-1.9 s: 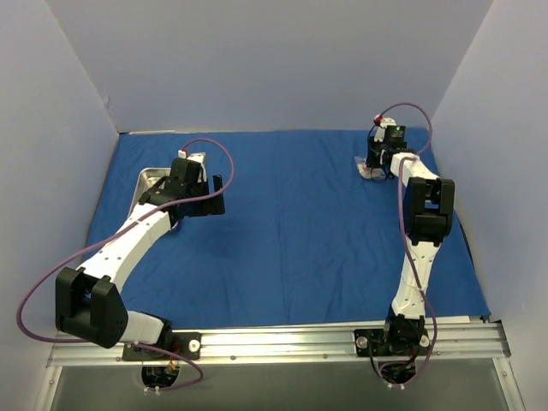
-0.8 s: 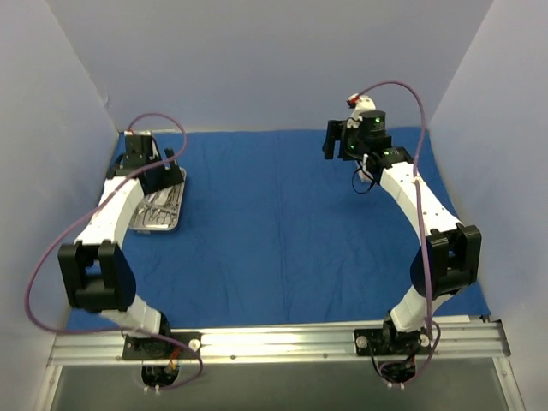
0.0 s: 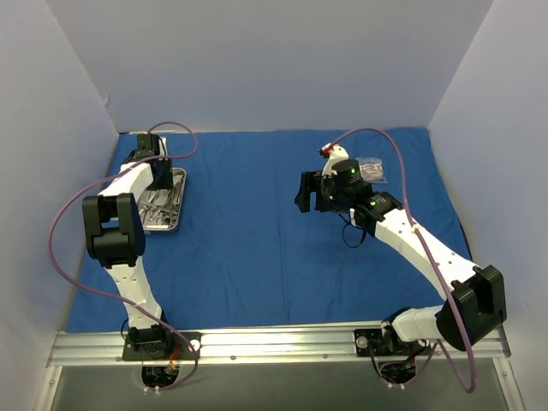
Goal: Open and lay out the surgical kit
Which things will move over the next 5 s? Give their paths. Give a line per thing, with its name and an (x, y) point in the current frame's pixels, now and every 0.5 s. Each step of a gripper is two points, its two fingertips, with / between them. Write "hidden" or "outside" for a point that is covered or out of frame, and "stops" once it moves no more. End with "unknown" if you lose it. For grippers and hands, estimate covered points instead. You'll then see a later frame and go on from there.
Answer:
long white sealed pouch: (160, 196) (160, 196) (163, 193) (165, 183) (200, 175) (233, 168) (242, 162) (245, 160) (262, 160) (295, 163) (334, 167)
left gripper: (160, 185)/(170, 184) (169, 188)/(175, 188) (175, 184)/(178, 184) (168, 170)/(172, 170) (200, 168)/(202, 169) (231, 166)/(231, 169) (238, 161)/(238, 164) (240, 159)/(240, 161) (237, 161)/(238, 165) (210, 160)/(224, 178) (182, 168)/(203, 201)
right gripper: (301, 212)/(319, 211) (301, 212)/(319, 211) (300, 212)/(319, 211) (286, 210)/(301, 216) (268, 204)/(289, 214) (252, 195)/(280, 207) (244, 187)/(266, 196) (242, 182)/(246, 185) (262, 180)/(264, 182) (297, 180)/(299, 182) (336, 181)/(338, 183)

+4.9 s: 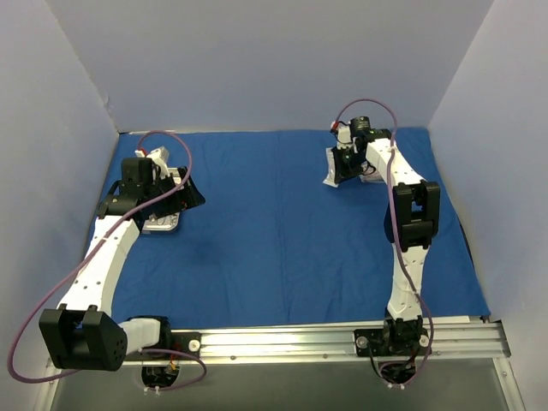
long white sealed pouch: (333, 167) (340, 171) stops
left gripper: (182, 168)/(204, 200) (182, 171)/(201, 205) (183, 173)/(202, 208) (184, 173)/(202, 208) (184, 174)/(203, 208) (184, 174)/(203, 208) (184, 174)/(203, 209) (172, 170)/(188, 200) (150, 187)/(165, 186) (144, 200)/(160, 183) (147, 203)/(161, 185)
right gripper: (335, 181)/(337, 182) (342, 182)/(345, 184) (345, 182)/(348, 182) (341, 182)/(346, 182) (336, 182)/(343, 181) (332, 182)/(340, 181) (328, 183)/(342, 180) (326, 168)/(342, 168) (322, 183)/(343, 185) (323, 194)/(344, 196) (324, 195)/(344, 197)

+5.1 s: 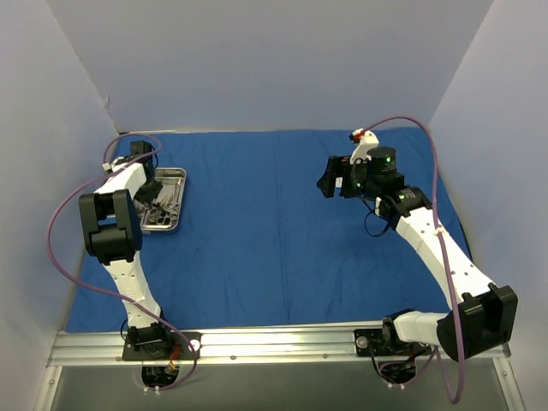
steel surgical scissors: (159, 208) (159, 208) (158, 205) (157, 189) (168, 182) (221, 171) (263, 184) (265, 189) (261, 187) stops
left gripper: (148, 204)/(162, 186) (152, 204)/(157, 199) (150, 197)/(153, 195) (149, 177)/(152, 176) (162, 169)/(165, 169) (215, 158)/(219, 158) (260, 171)/(264, 171) (264, 177)/(267, 177) (259, 176)/(264, 176) (256, 173)/(268, 172) (211, 144)/(225, 142)
right gripper: (324, 195)/(344, 197) (324, 195)/(344, 197) (324, 196)/(344, 198) (324, 197)/(344, 199) (327, 201)/(347, 202) (327, 206)/(347, 208) (325, 209)/(344, 211) (325, 213)/(344, 215) stops

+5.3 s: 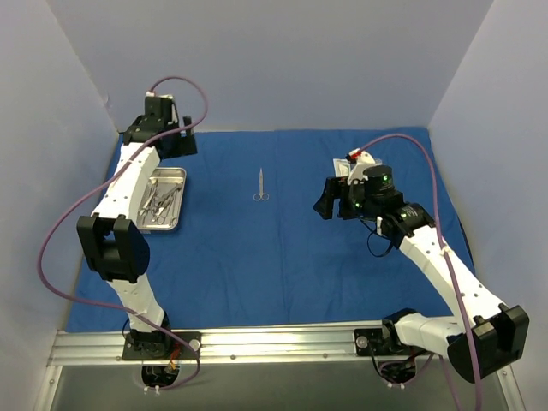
steel surgical scissors: (166, 202) (166, 202) (166, 202) (166, 202) (166, 202) (166, 202) (166, 202) (167, 201) (167, 199) (165, 196) (164, 182)
left gripper: (174, 121)/(188, 117) (153, 178)/(169, 176) (154, 186)/(167, 183) (157, 190)/(168, 188) (159, 193)/(165, 191) (159, 187)/(170, 186) (162, 189)/(171, 189) (164, 189)/(170, 190) (165, 188)/(169, 189) (163, 187)/(166, 187) (162, 175)/(165, 175)
right gripper: (322, 218)/(342, 218) (319, 220)/(338, 220) (313, 220)/(333, 220) (308, 220)/(327, 219) (306, 221)/(325, 219) (304, 222)/(322, 220) (299, 221)/(318, 219) (296, 221)/(315, 219) (294, 223)/(313, 220) stops

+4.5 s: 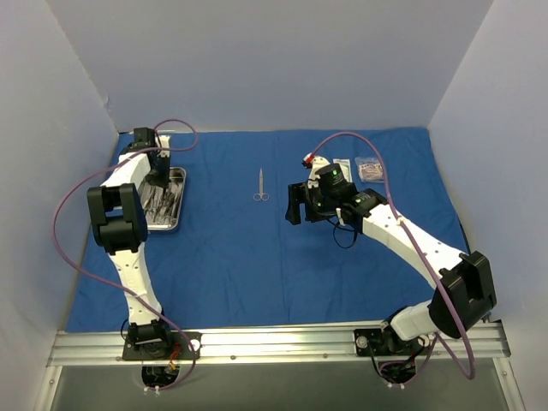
steel surgical scissors: (165, 195) (164, 181) (184, 175) (217, 169) (240, 165) (246, 163) (247, 163) (255, 163) (274, 173) (281, 181) (282, 184)
left gripper: (163, 187)/(166, 187) (162, 174)/(165, 174) (183, 166)/(185, 168) (218, 160)/(218, 162) (242, 156)/(242, 159) (248, 154)/(248, 157) (248, 154)/(248, 158) (226, 149)/(237, 161) (181, 150)/(203, 180) (164, 171)/(179, 180) (159, 174)/(175, 173)
right gripper: (292, 223)/(311, 221) (290, 223)/(309, 220) (274, 214)/(293, 219) (255, 204)/(278, 214) (244, 190)/(270, 200) (242, 177)/(262, 185) (242, 176)/(245, 179) (250, 175)/(253, 177) (272, 180)/(275, 181) (280, 186)/(283, 186) (281, 189)/(284, 189)

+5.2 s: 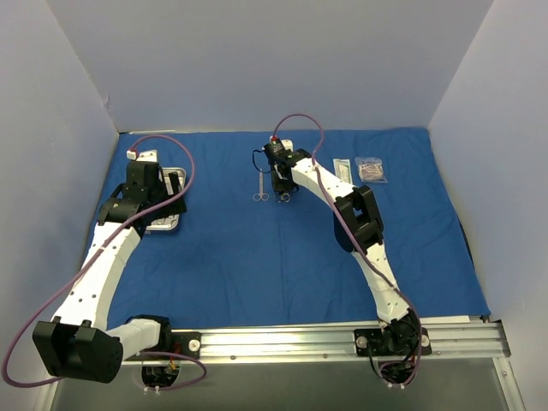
left gripper: (159, 175)/(175, 173) (160, 176)/(176, 175) (160, 177)/(176, 176) (158, 176)/(173, 175) (155, 173)/(170, 171) (152, 170)/(166, 167) (157, 188)/(172, 186) (162, 190)/(173, 188) (166, 193)/(173, 192) stops
right gripper: (281, 191)/(284, 191) (280, 191)/(284, 191) (277, 193)/(288, 192) (280, 189)/(294, 189) (287, 184)/(303, 184) (297, 186)/(314, 186) (305, 210)/(322, 209) (305, 211)/(323, 211) stops

